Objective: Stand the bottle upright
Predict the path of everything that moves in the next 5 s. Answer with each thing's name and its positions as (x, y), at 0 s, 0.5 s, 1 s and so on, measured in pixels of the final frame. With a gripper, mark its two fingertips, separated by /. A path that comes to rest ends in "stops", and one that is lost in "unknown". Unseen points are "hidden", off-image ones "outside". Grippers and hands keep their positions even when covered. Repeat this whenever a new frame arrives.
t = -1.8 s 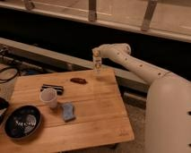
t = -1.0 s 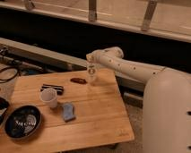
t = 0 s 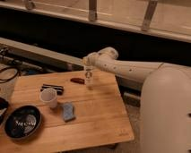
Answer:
clear bottle with white label: (89, 74) (89, 73) (89, 73) (90, 72) (90, 71) (90, 71) (90, 70) (92, 67) stops
robot's right gripper: (86, 60)/(87, 59) (91, 56)/(92, 56) (93, 57)/(94, 56) (91, 54)/(92, 54) (88, 57)/(89, 57) (86, 57)/(87, 57) (88, 56)/(89, 56) (92, 53)/(93, 53) (94, 55)/(95, 55) (91, 57)/(92, 57) (91, 56)/(92, 56)

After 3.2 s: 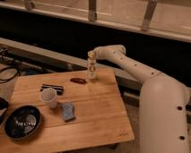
robot's right gripper: (90, 54)/(91, 54) (93, 54)/(94, 53) (94, 55)/(95, 55) (91, 57)/(92, 56) (91, 53)/(92, 53) (91, 52)/(92, 52) (91, 53)/(91, 53) (93, 51)/(93, 51) (95, 50)/(96, 50) (93, 52)/(94, 51) (91, 53)/(92, 52)

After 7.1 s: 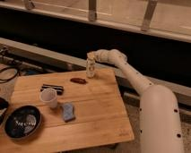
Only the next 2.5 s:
clear bottle with white label: (90, 67) (90, 68) (90, 67) (91, 65) stops
robot's right gripper: (89, 55)/(90, 54) (89, 56)/(89, 56) (86, 57)/(90, 56) (84, 54)/(96, 49) (83, 55)/(96, 49) (83, 56)/(96, 51)

